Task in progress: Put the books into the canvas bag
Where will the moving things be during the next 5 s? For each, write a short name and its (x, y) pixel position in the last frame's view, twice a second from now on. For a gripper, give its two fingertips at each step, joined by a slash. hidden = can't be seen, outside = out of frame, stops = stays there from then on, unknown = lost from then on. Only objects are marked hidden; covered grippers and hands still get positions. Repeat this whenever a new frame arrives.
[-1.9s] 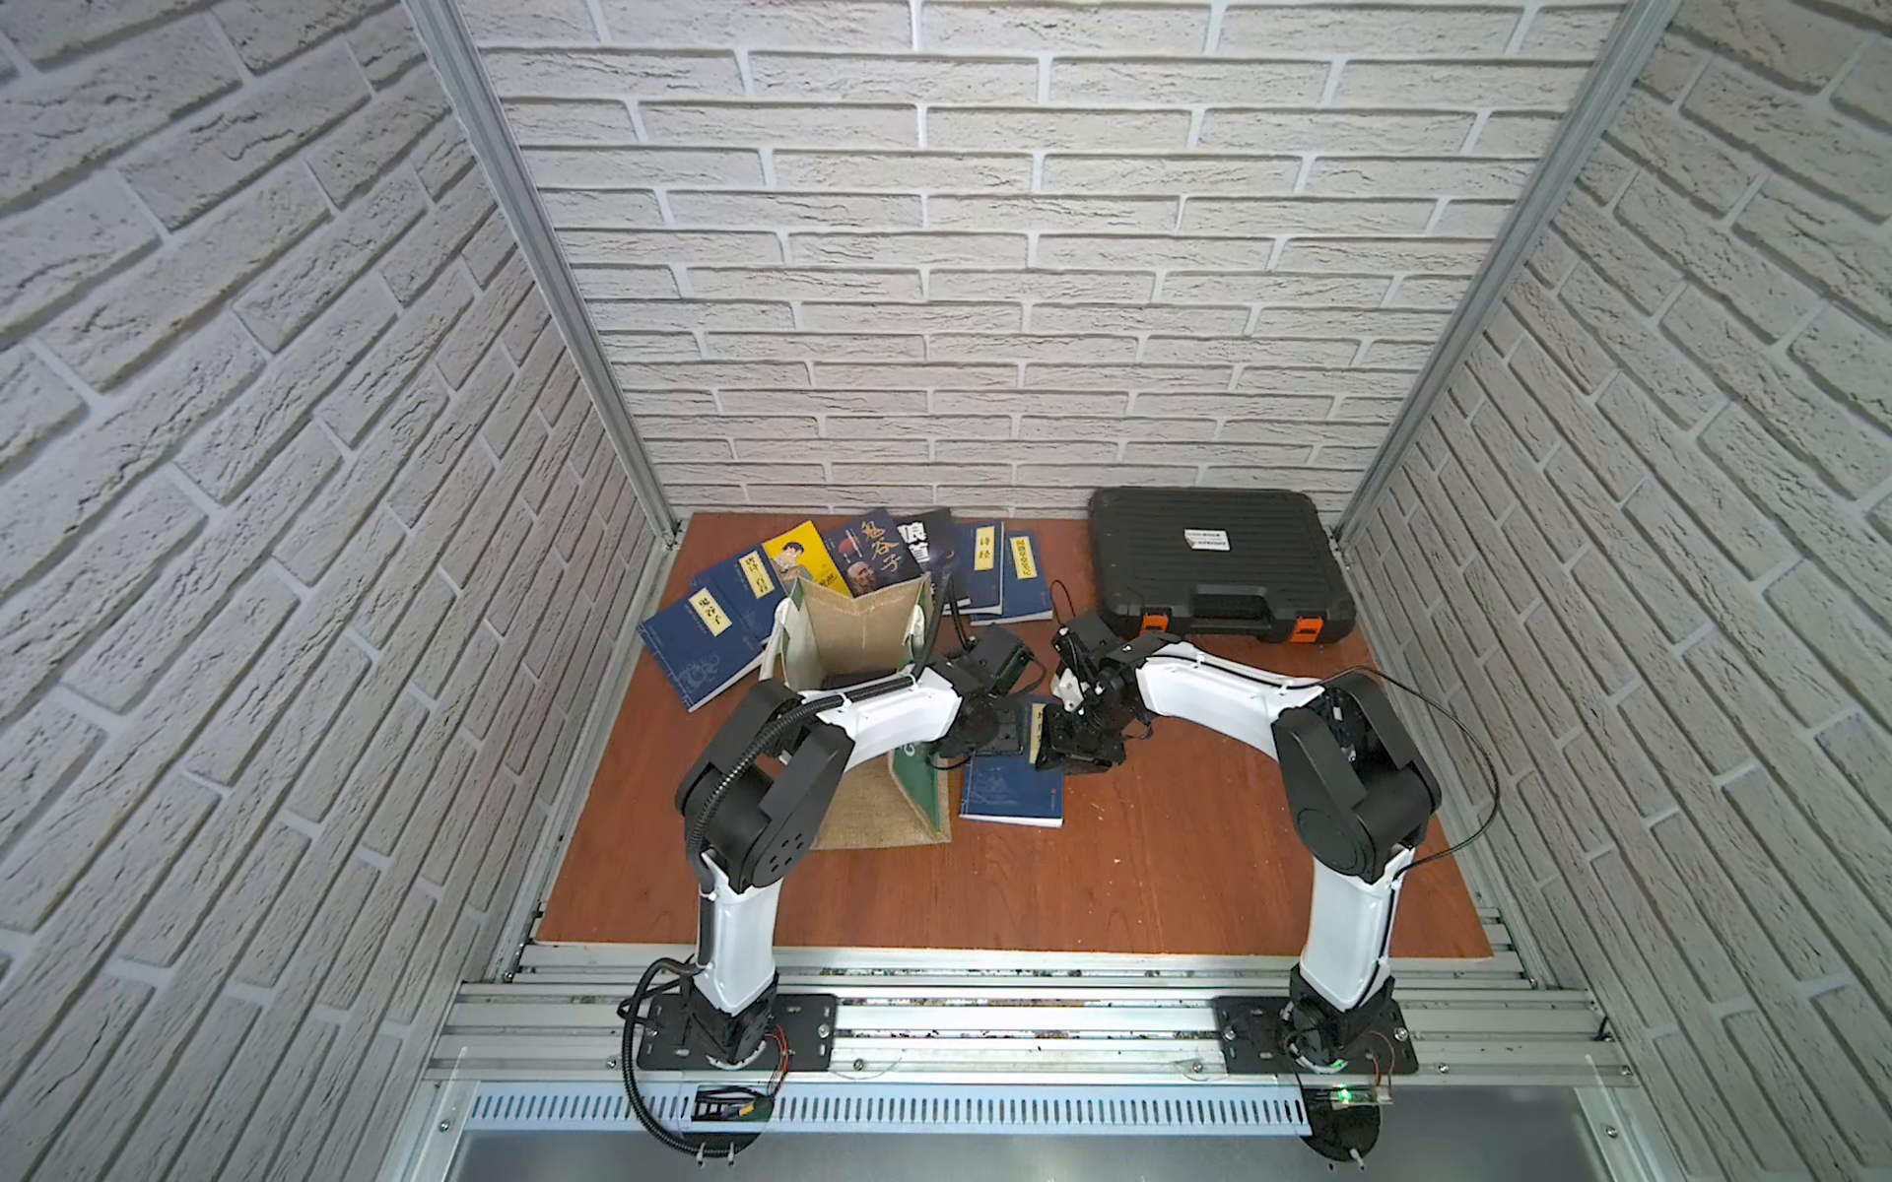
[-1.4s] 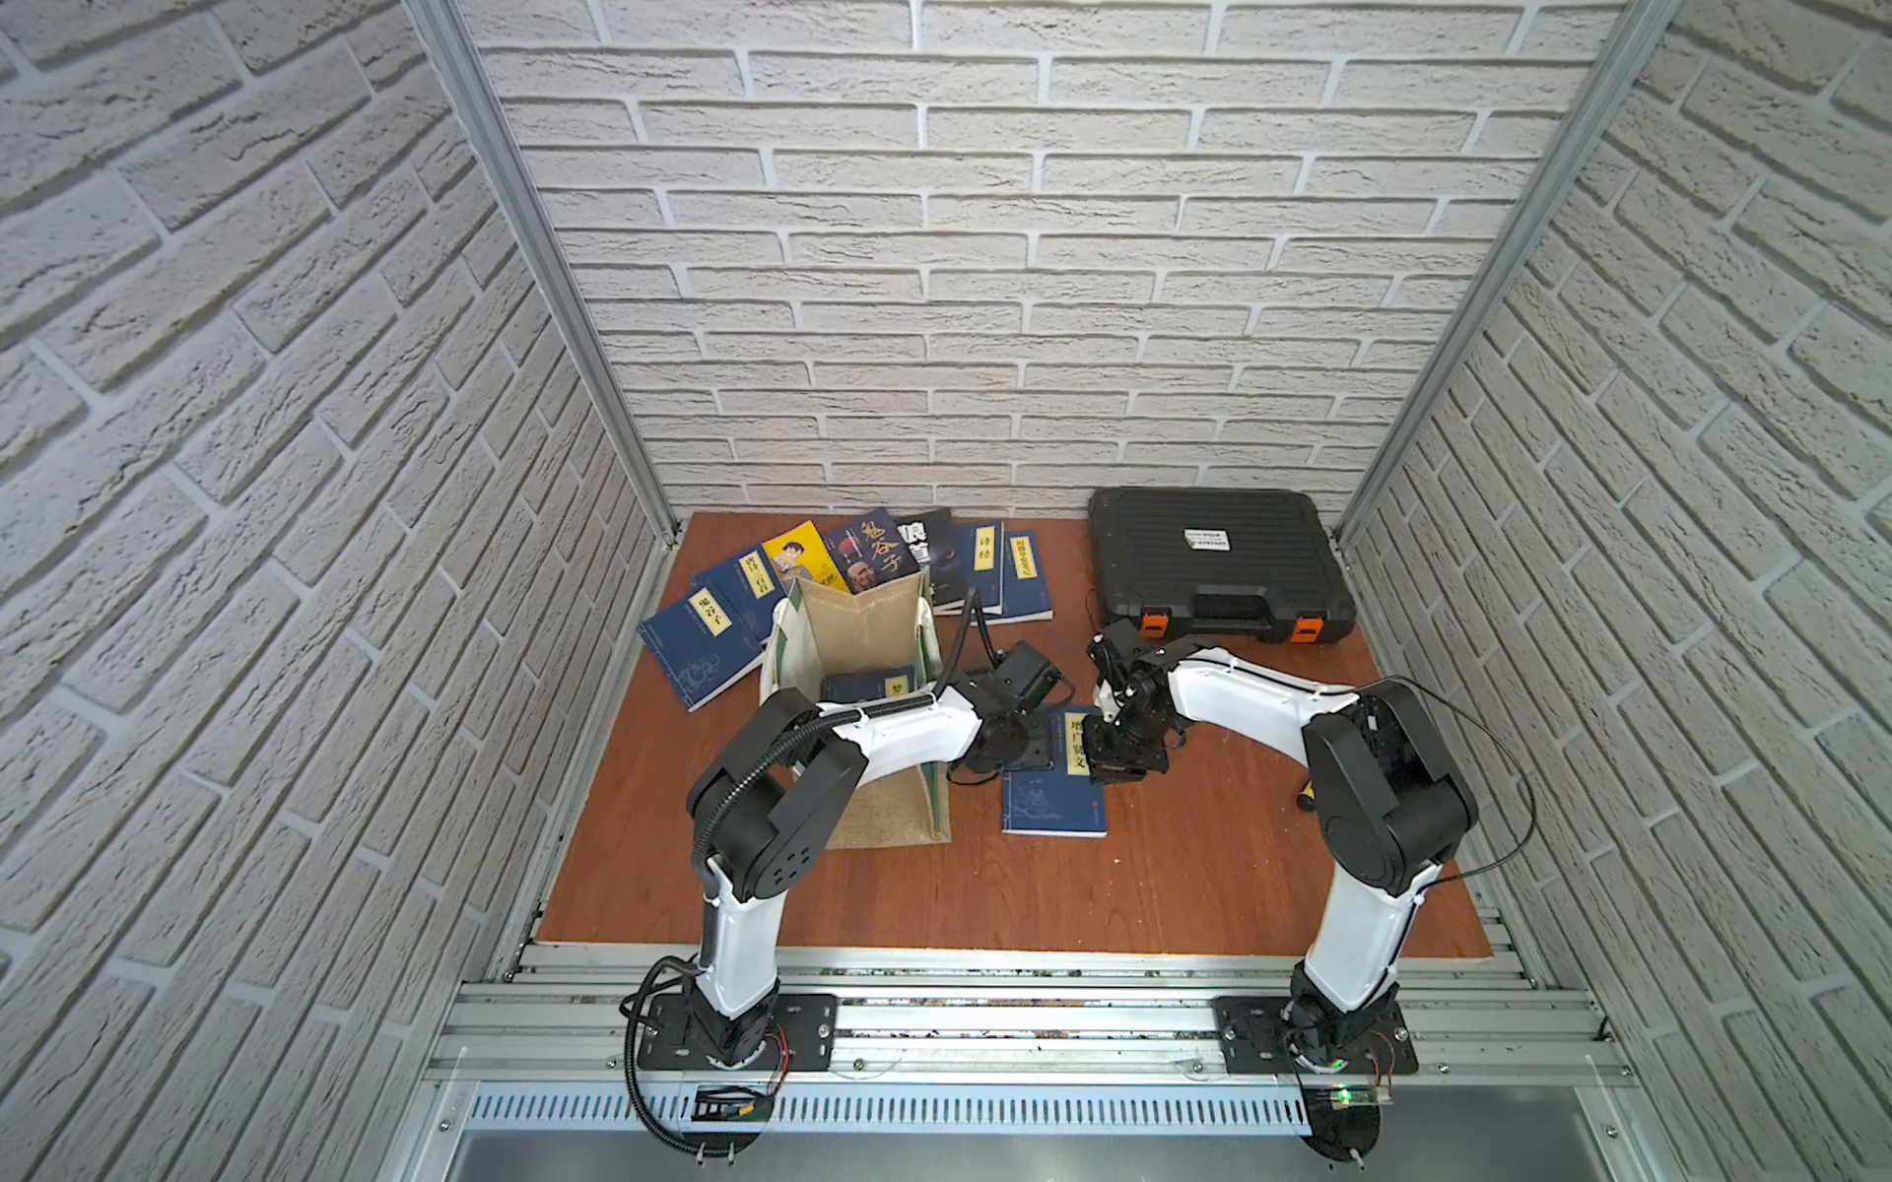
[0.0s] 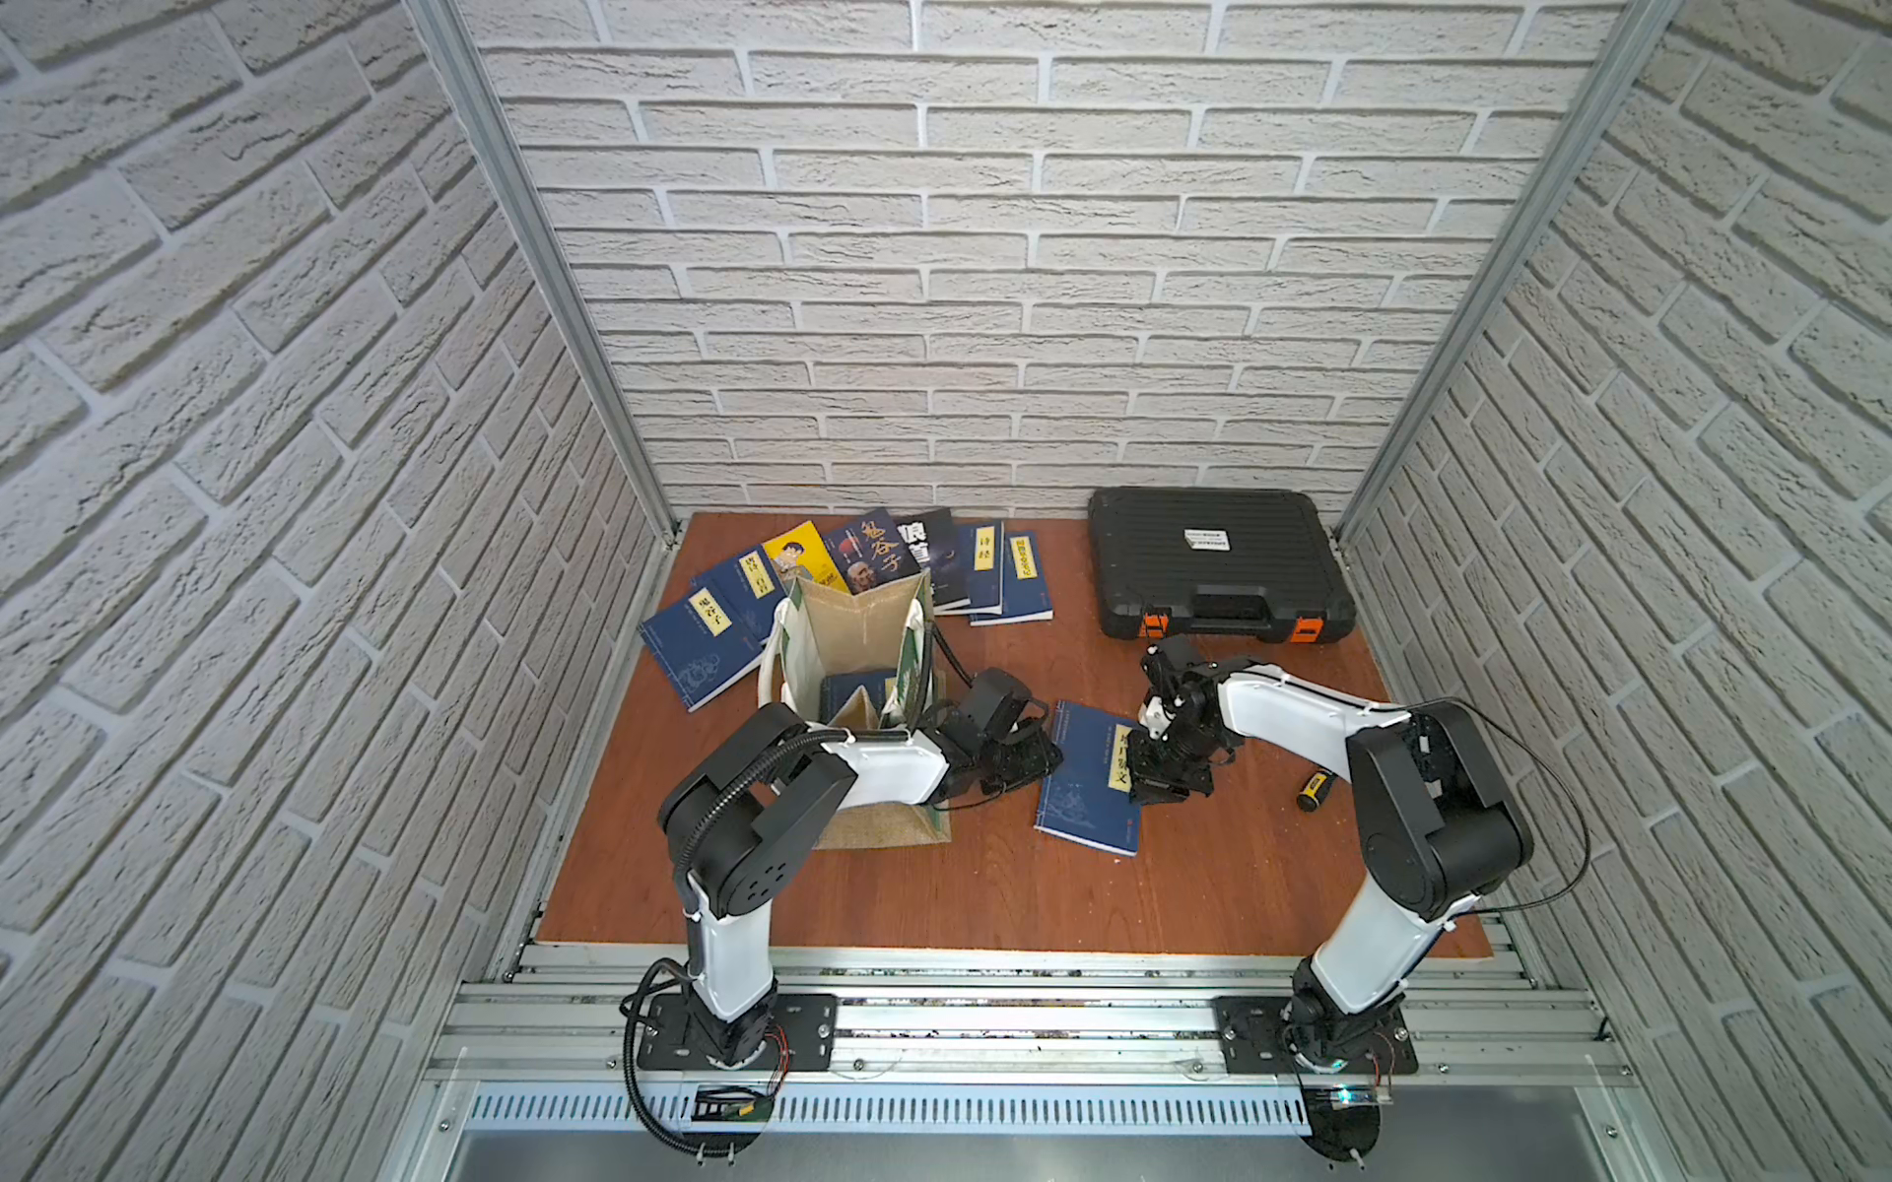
blue book with yellow label: (1091, 777) (1097, 777) (1103, 755) (1053, 697) (949, 649) (868, 653) (866, 652) (984, 642) (1103, 631) (1134, 643) (1144, 659)
green and tan canvas bag: (860, 715) (860, 715) (860, 715) (861, 715) (867, 716) (878, 717) (921, 721) (1014, 729) (1108, 737) (1128, 739) (1129, 739)
robot's left gripper: (1051, 768)/(1066, 761) (1058, 765)/(1079, 755) (1100, 781)/(1104, 780) (1069, 702)/(1074, 703) (886, 656)/(892, 658) (797, 684)/(803, 685) (864, 673)/(870, 674) (1042, 595)/(1048, 596) (1135, 636)/(1140, 637) (1138, 658)/(1143, 659) (1149, 675)/(1154, 677)
robot's right gripper: (1129, 802)/(1137, 803) (1132, 802)/(1139, 804) (1132, 802)/(1139, 804) (1126, 720)/(1148, 723) (975, 655)/(1011, 652) (908, 681)/(920, 678) (1033, 699)/(1034, 699) (1157, 702)/(1158, 702) (1196, 713)/(1197, 713) stops

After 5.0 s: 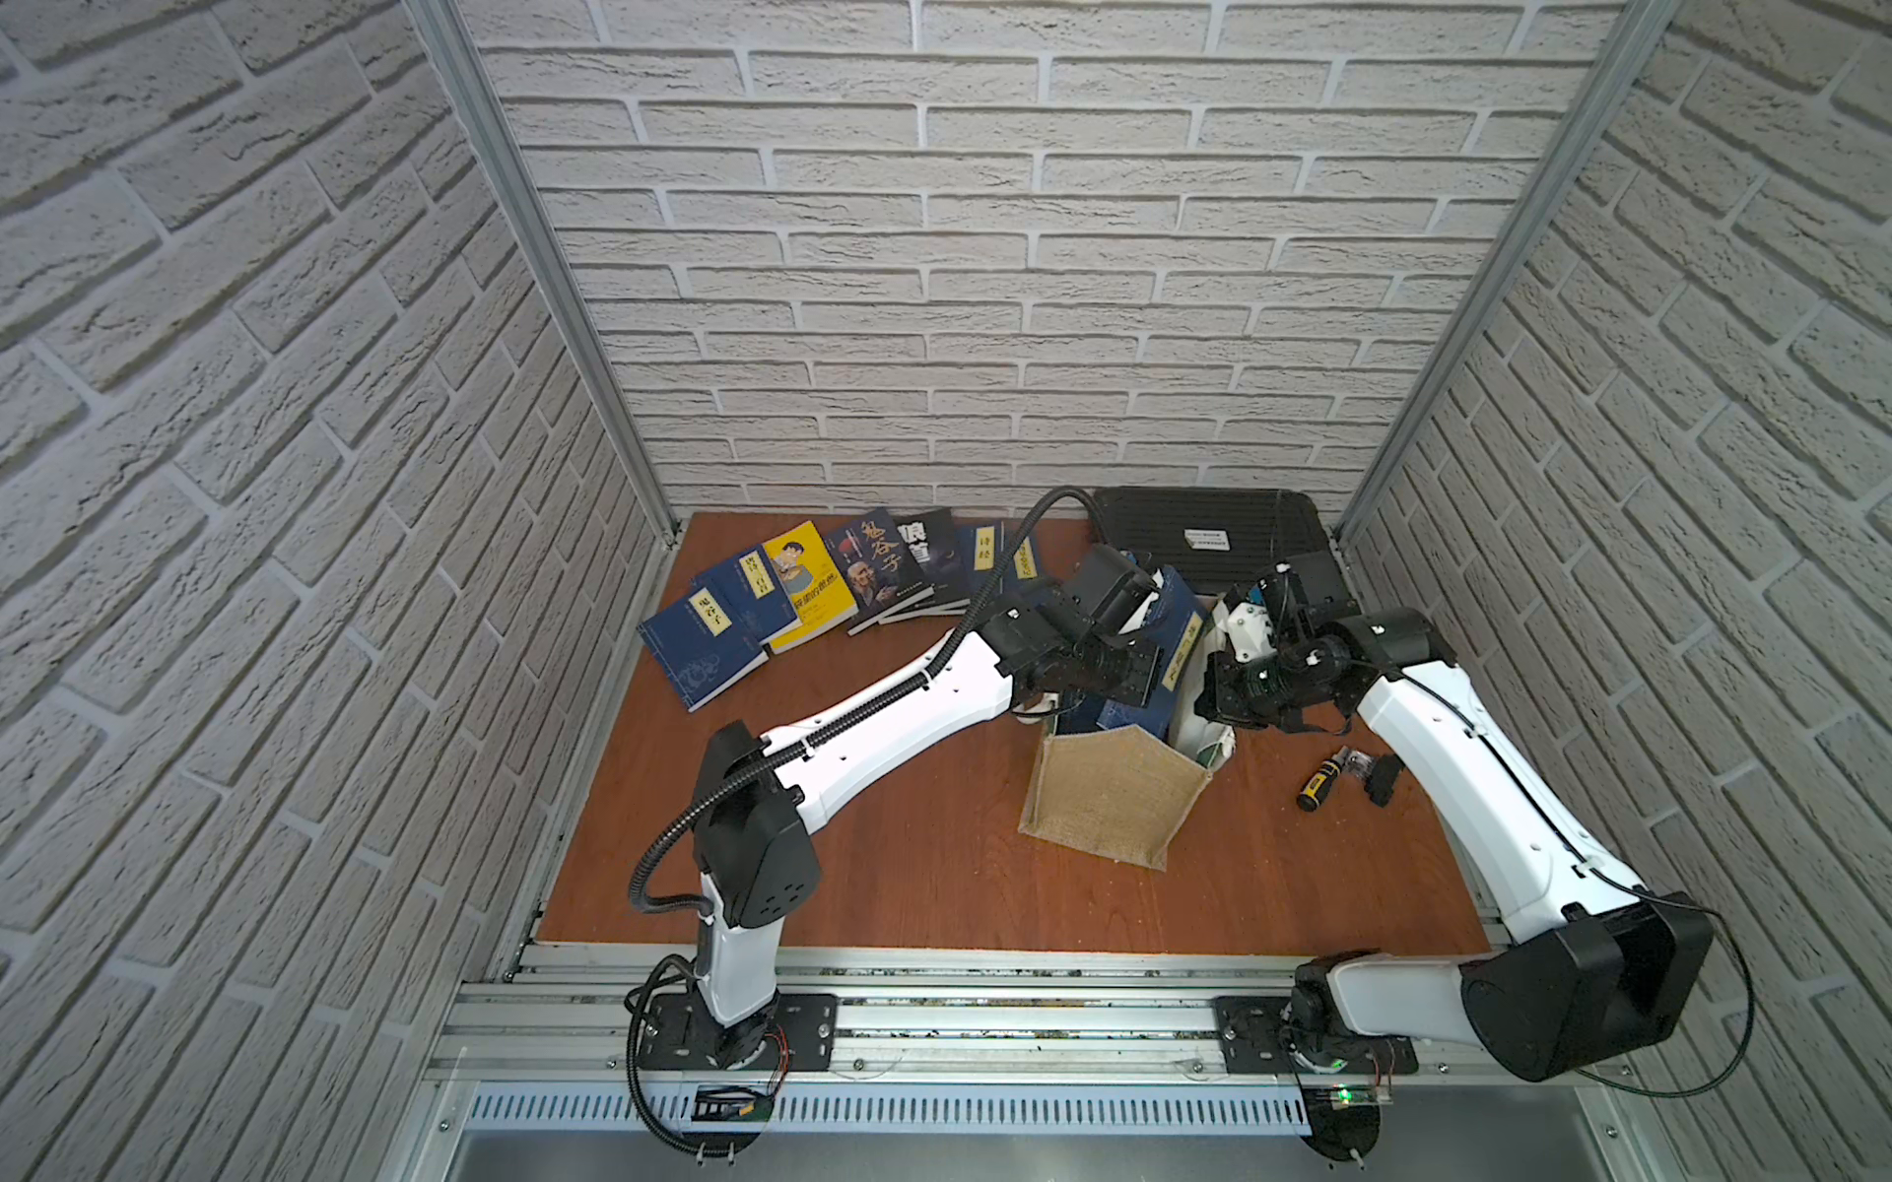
blue book with yellow label: (1144, 659) (1123, 712) (1121, 714) (1120, 708) (1117, 708) (1120, 710) (1123, 709) hidden hidden hidden (1134, 694)
green and tan canvas bag: (1129, 739) (1129, 739) (1129, 739) (1129, 737) (1134, 722) (1142, 710) stops
robot's left gripper: (1149, 676)/(1154, 677) (1115, 716)/(1121, 717) (1118, 713)/(1123, 713) (1115, 714)/(1131, 713) (1071, 626)/(1104, 624) (931, 611)/(967, 603) (808, 600)/(842, 582) (816, 605)/(846, 585) (858, 617)/(886, 601) (929, 617)/(954, 603) (946, 611)/(972, 598)
robot's right gripper: (1199, 709)/(1200, 709) (1197, 709)/(1198, 709) (1200, 710)/(1201, 710) (1201, 709)/(1202, 709) (1209, 695)/(1210, 695) (1216, 654)/(1230, 657) (1148, 587)/(1173, 588) (916, 638)/(941, 632) (967, 634)/(991, 634) (1010, 590)/(1040, 593) (1011, 596)/(1046, 601)

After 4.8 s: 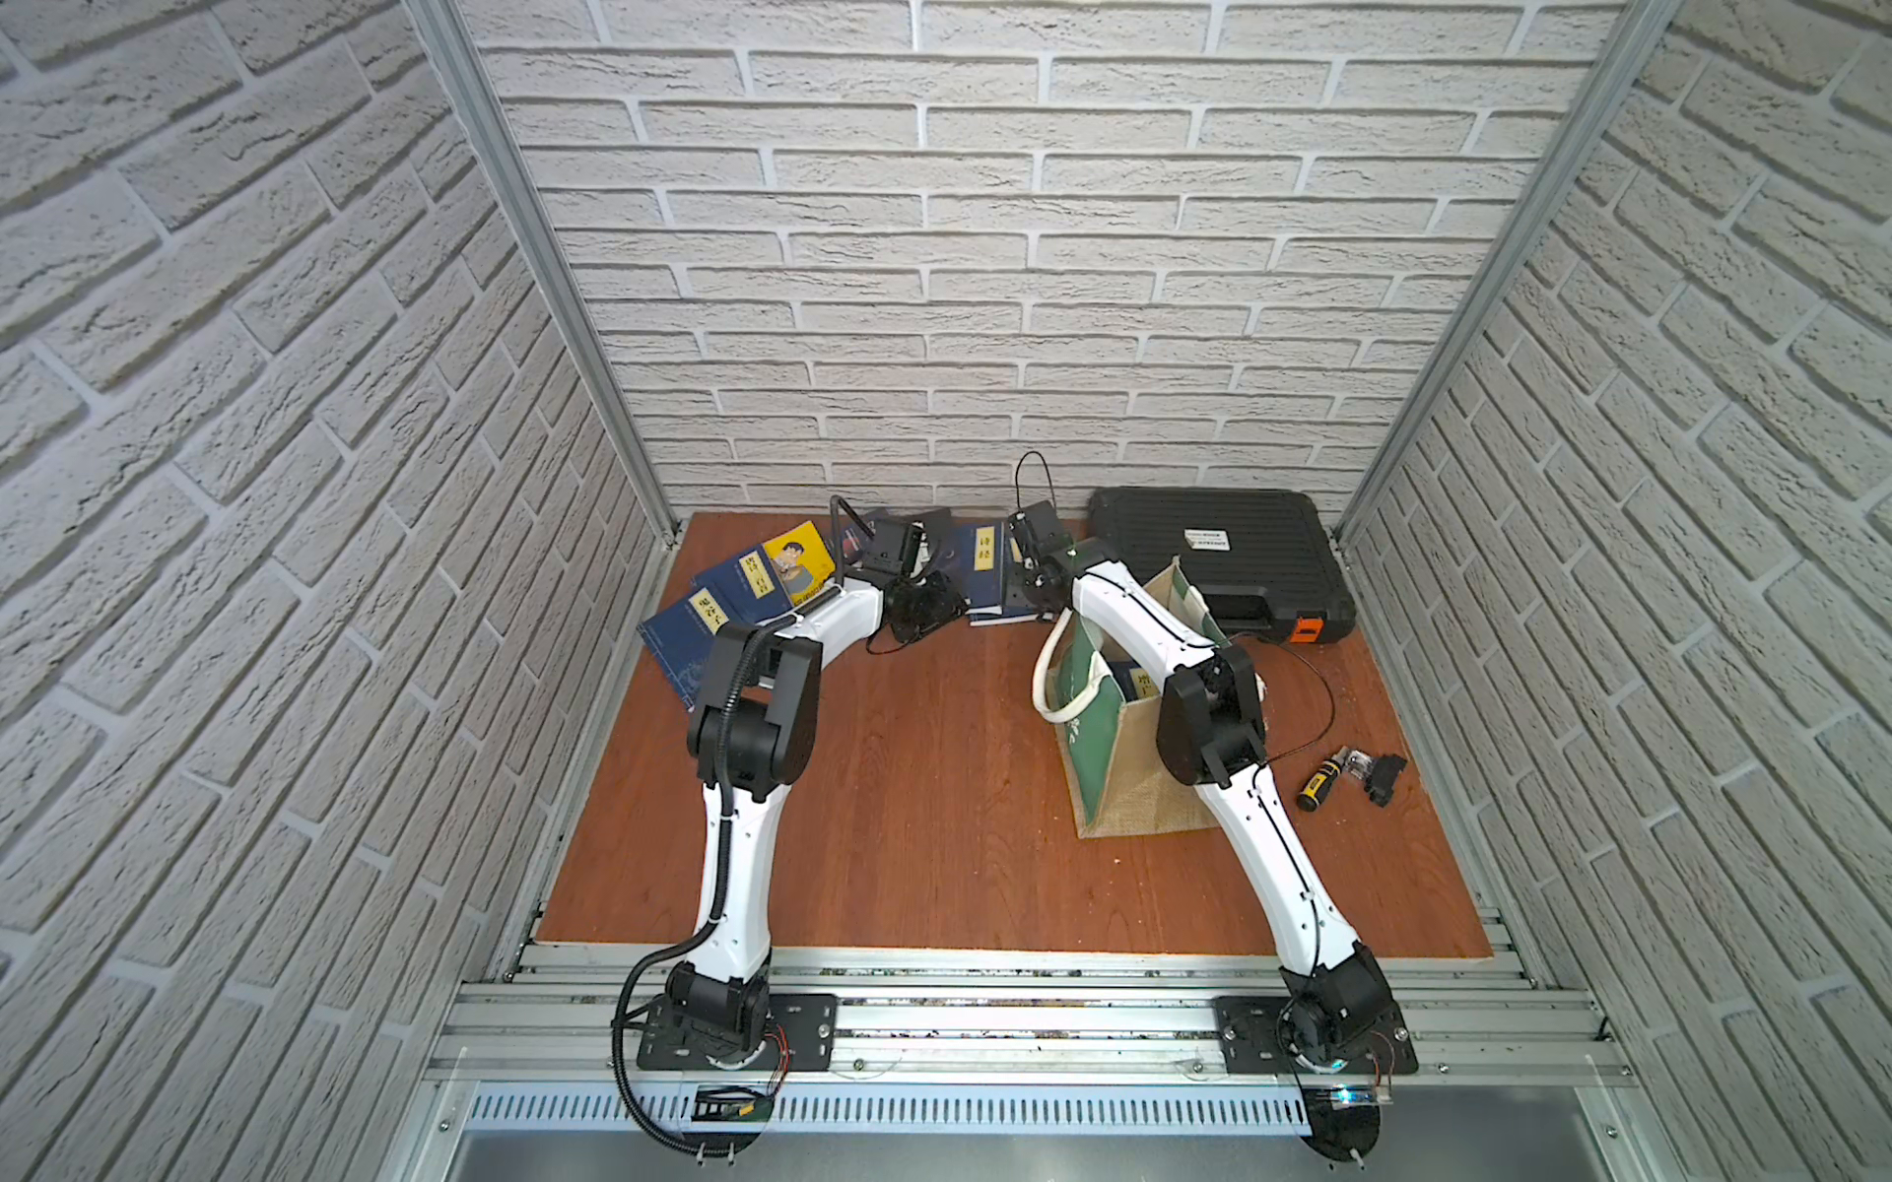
blue book with yellow label: (1132, 694) (1137, 694) (1140, 694) (1141, 710) (1141, 733) hidden (1126, 728) (1122, 725) (1122, 728) (1129, 741) (1140, 771)
green and tan canvas bag: (1150, 706) (1154, 706) (1158, 706) (1157, 720) (1153, 745) (1153, 750) (1150, 748) (1139, 749) (1139, 750) (1154, 752) (1147, 771)
dark book with portrait cover: (875, 561) (879, 570) (881, 575) (881, 575) (881, 573) (882, 578) (885, 588) (887, 588) (888, 596) (895, 646) (900, 726)
robot's left gripper: (944, 621)/(969, 607) (913, 553)/(942, 544) (865, 570)/(895, 565) (882, 623)/(911, 619) (902, 686)/(932, 683) (878, 638)/(909, 631) (864, 595)/(892, 586) (869, 600)/(896, 590) (871, 601)/(897, 592) (879, 668)/(909, 657) (835, 754)/(865, 730)
robot's right gripper: (1014, 590)/(1050, 593) (999, 592)/(1032, 599) (1003, 598)/(1017, 601) (995, 634)/(1003, 635) (970, 719)/(977, 718) (948, 699)/(976, 697) (927, 623)/(954, 625) (926, 597)/(953, 600) (927, 601)/(932, 602) (946, 663)/(951, 663) (955, 756)/(974, 753)

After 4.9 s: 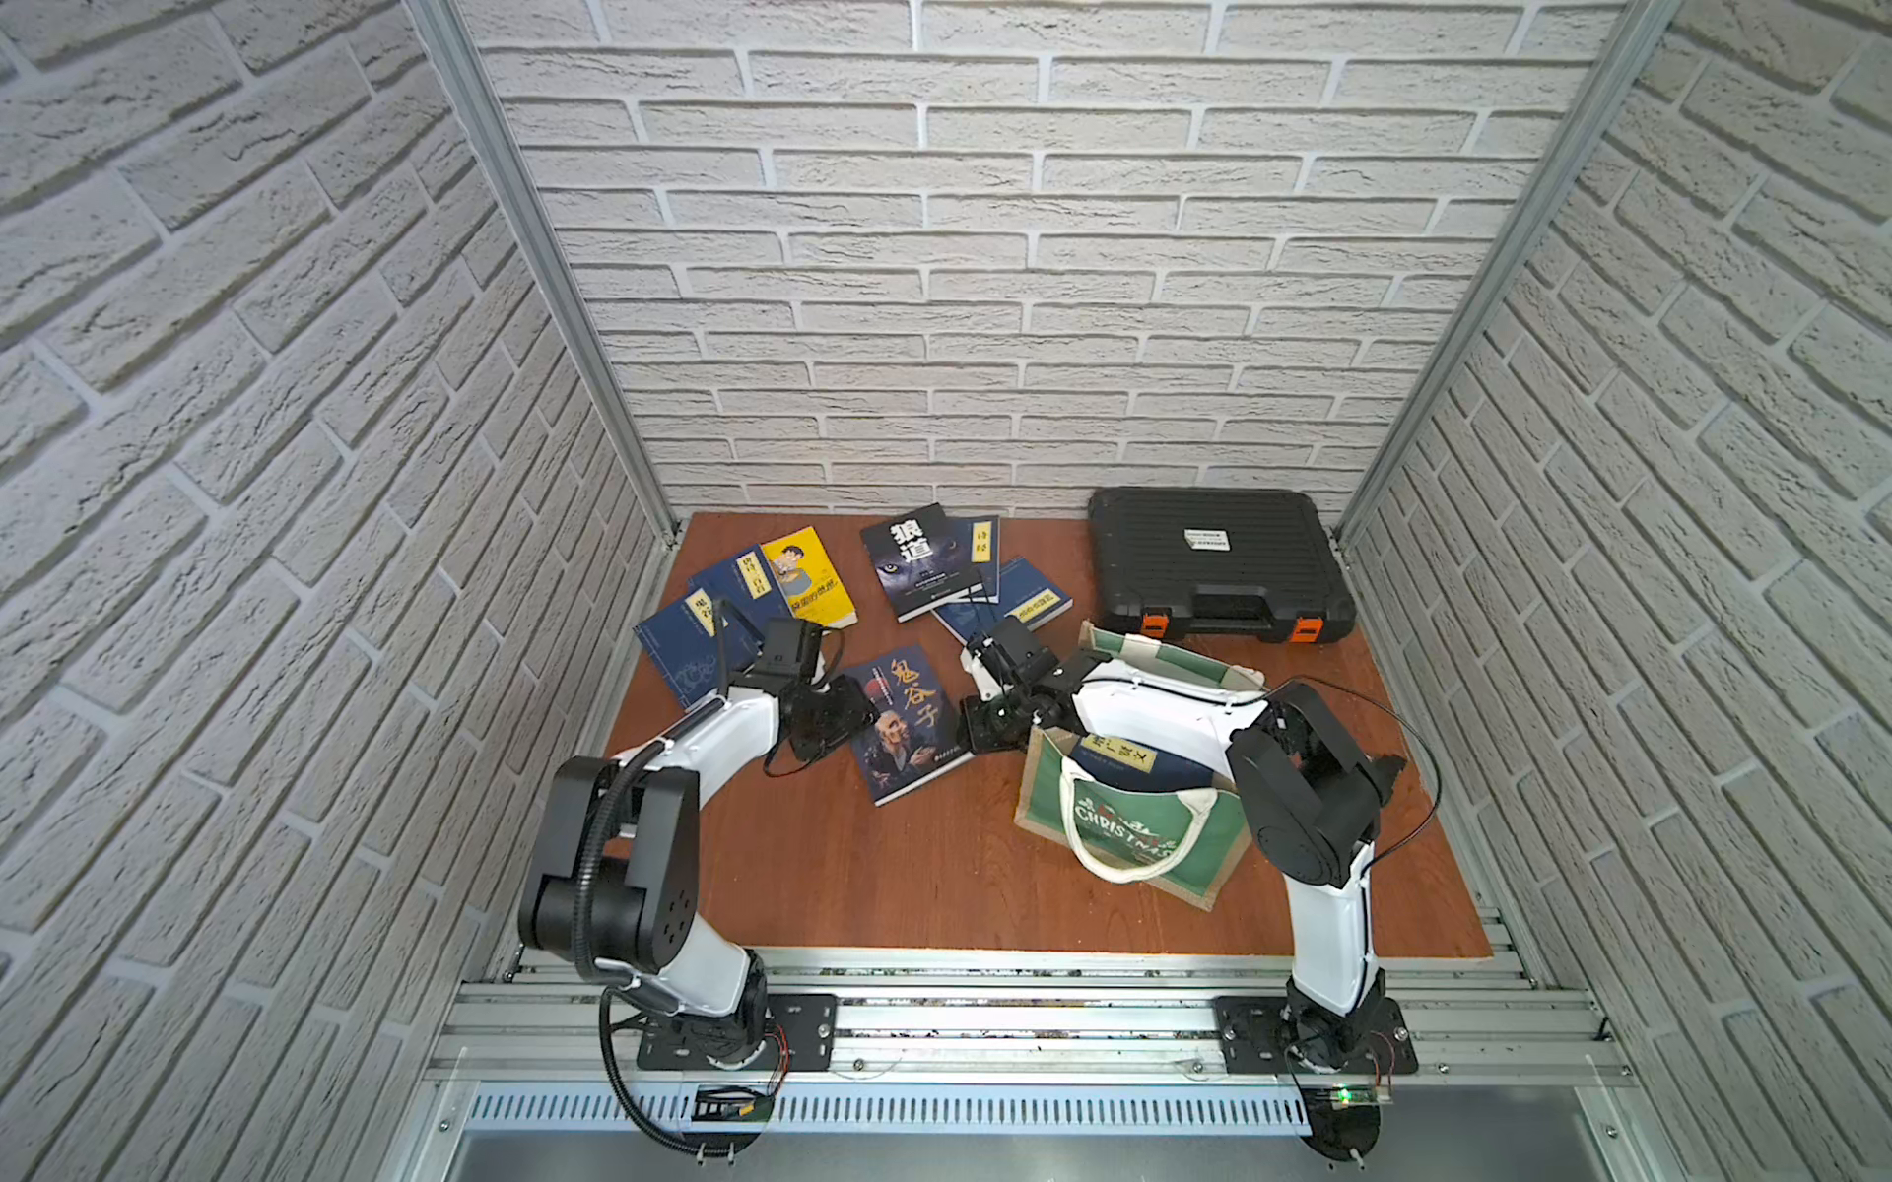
dark book with portrait cover: (902, 724) (892, 734) (898, 730) (909, 724) (916, 722) (920, 723) (924, 724) (932, 720) (941, 720) (931, 730) (911, 736)
robot's left gripper: (846, 736)/(877, 715) (838, 757)/(862, 730) (854, 741)/(871, 716) (862, 736)/(876, 715) (861, 740)/(884, 719) (853, 745)/(878, 725) (879, 751)/(893, 733) (882, 749)/(896, 728) (894, 738)/(903, 723) (902, 774)/(917, 754) (907, 769)/(913, 749)

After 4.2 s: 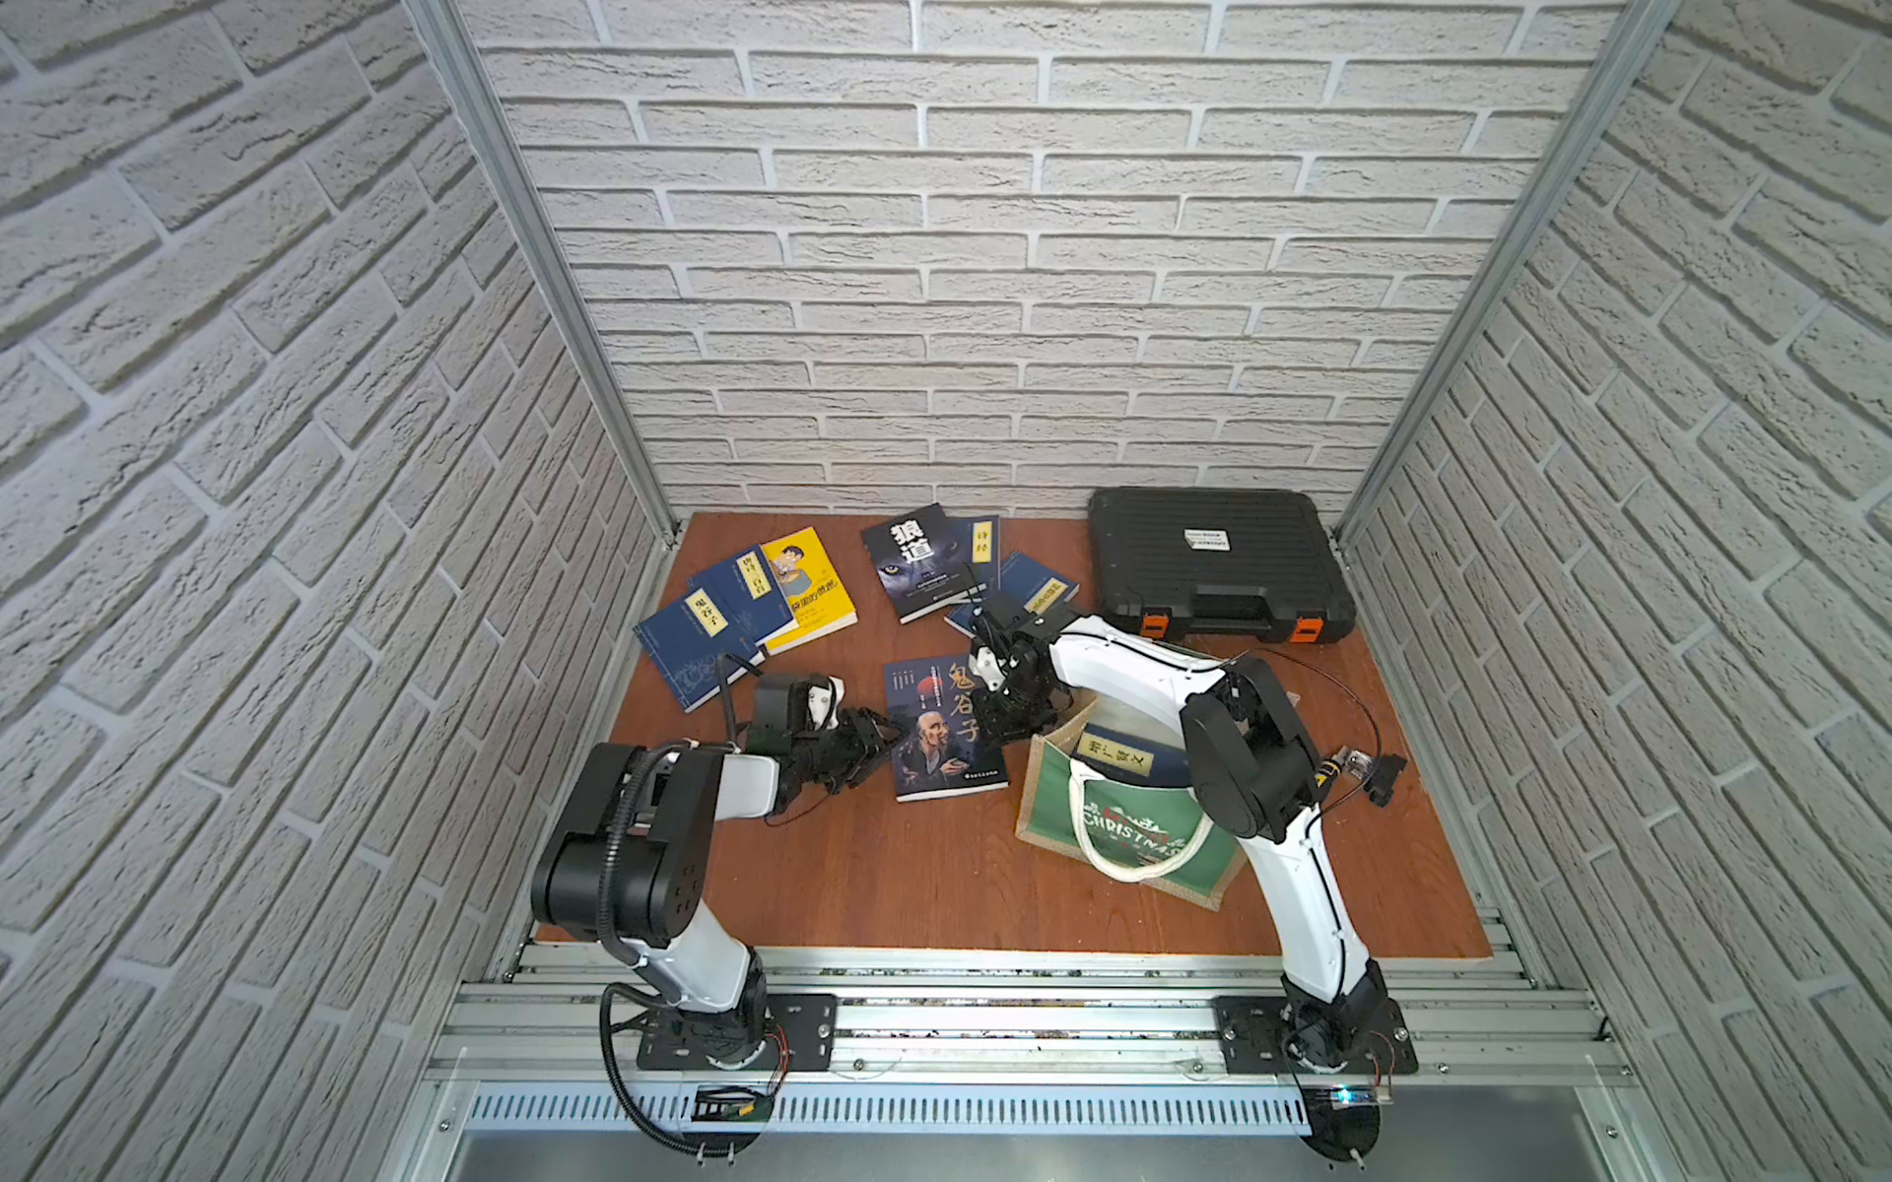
blue book with yellow label: (1135, 768) (1134, 769) (1133, 770) (1132, 771) hidden (1132, 771) hidden (1046, 745) (999, 736) stops
green and tan canvas bag: (1147, 771) (1147, 771) (1147, 771) (1147, 771) (1147, 771) (1150, 774) (1150, 774) (1064, 768) (1017, 762) stops
dark book with portrait cover: (943, 727) (923, 733) (904, 739) (884, 745) (873, 742) (867, 744) (872, 745) (860, 730) (839, 665) (834, 544) (996, 629)
robot's left gripper: (896, 754)/(911, 735) (905, 771)/(916, 750) (907, 780)/(914, 760) (882, 788)/(898, 769) (864, 792)/(869, 787) (858, 788)/(863, 784) (858, 790)/(864, 785) (853, 772)/(859, 768) (835, 711)/(841, 707) (835, 607)/(843, 604) (969, 684)/(978, 685)
robot's right gripper: (981, 748)/(996, 745) (985, 740)/(998, 737) (974, 736)/(993, 731) (924, 760)/(942, 753) (913, 766)/(933, 750) (984, 725)/(1017, 683) (1071, 781)/(1090, 750) (952, 704)/(956, 701) (906, 666)/(939, 650) (1038, 619)/(1080, 602) (1066, 666)/(1068, 665)

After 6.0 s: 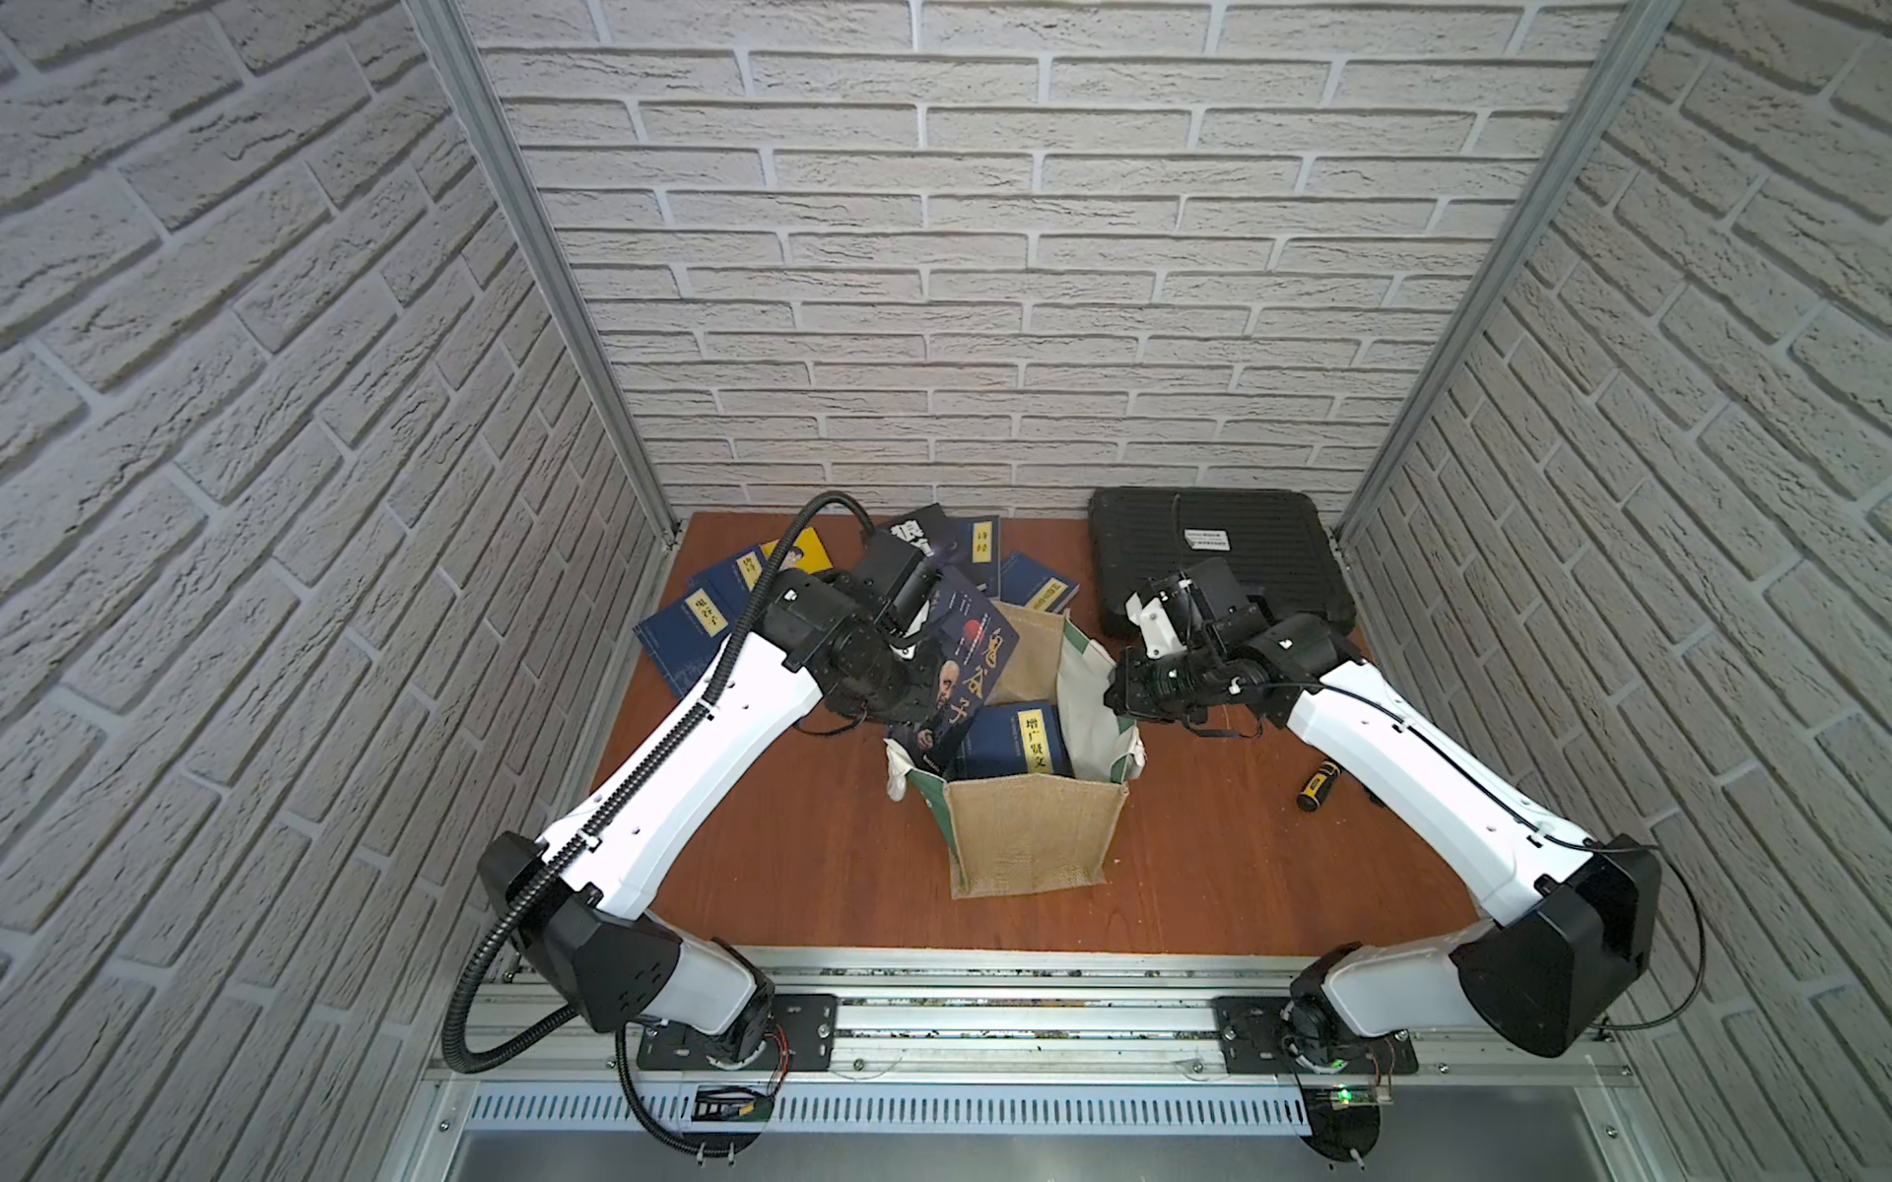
green and tan canvas bag: (1020, 756) (1028, 752) (1032, 749) (1031, 749) (1029, 750) (1028, 751) (1026, 751) (1029, 749) (1041, 745) (1077, 746) (1113, 747)
dark book with portrait cover: (949, 659) (981, 667) (995, 675) (1001, 697) (1007, 727) (1010, 734) (1013, 735) (1015, 735) (1020, 730) (1058, 724) (1097, 718)
robot's left gripper: (905, 706)/(915, 707) (965, 703)/(975, 706) (972, 709)/(981, 708) (1020, 708)/(1030, 706) (1052, 717)/(1062, 716) (1021, 745)/(1029, 743) (970, 727)/(1002, 721) (984, 680)/(1018, 683) (919, 683)/(957, 684) (1063, 714)/(1082, 717) (1013, 643)/(1046, 646)
robot's right gripper: (1108, 699)/(1109, 699) (1104, 698)/(1104, 698) (1101, 699)/(1102, 700) (1087, 701)/(1088, 701) (1087, 701)/(1088, 701) (1094, 701)/(1095, 701) (1097, 698)/(1098, 698) (1098, 696)/(1099, 696) (1110, 690)/(1111, 690) (1163, 662)/(1164, 662) (1195, 629)/(1214, 631)

